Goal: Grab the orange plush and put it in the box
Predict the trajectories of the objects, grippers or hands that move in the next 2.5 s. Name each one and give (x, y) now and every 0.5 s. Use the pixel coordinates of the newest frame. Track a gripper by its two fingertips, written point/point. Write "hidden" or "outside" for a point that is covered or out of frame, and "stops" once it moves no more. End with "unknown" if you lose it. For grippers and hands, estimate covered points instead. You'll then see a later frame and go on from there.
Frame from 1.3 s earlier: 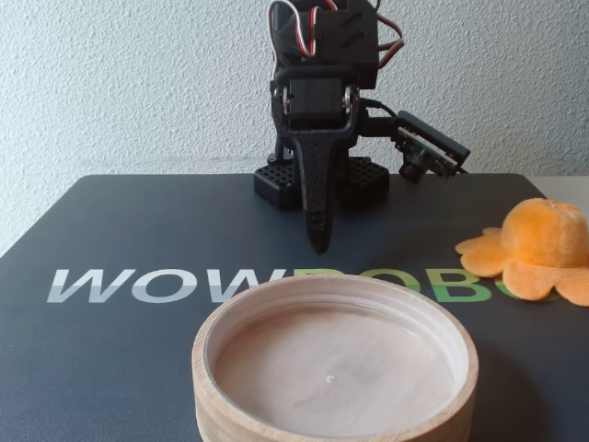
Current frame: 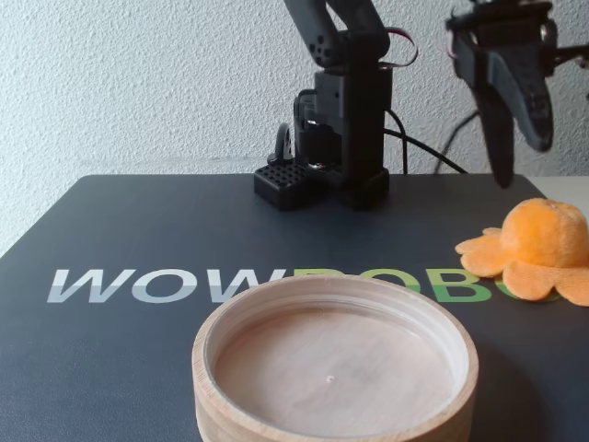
orange plush octopus: (535, 251) (535, 251) (457, 295) (359, 350) (320, 372) (320, 372)
black robot gripper: (542, 150)/(503, 187) (536, 207)/(539, 220) (475, 194)/(473, 220) (401, 164)/(381, 211) (348, 167)/(336, 192) (341, 178)/(339, 183)

